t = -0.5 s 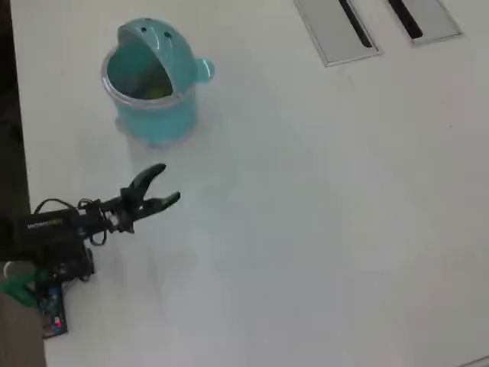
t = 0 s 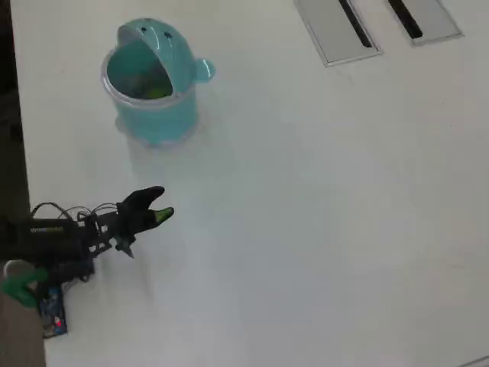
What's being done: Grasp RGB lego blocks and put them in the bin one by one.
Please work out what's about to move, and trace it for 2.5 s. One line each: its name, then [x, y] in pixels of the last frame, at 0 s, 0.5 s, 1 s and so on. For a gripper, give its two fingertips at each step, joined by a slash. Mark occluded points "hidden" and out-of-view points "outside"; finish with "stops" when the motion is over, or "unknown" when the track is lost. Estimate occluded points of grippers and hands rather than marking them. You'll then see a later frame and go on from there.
gripper: [167, 191]/[171, 204] [159, 203]/[162, 213] [165, 220]/[162, 228] [163, 230]/[156, 237] stops

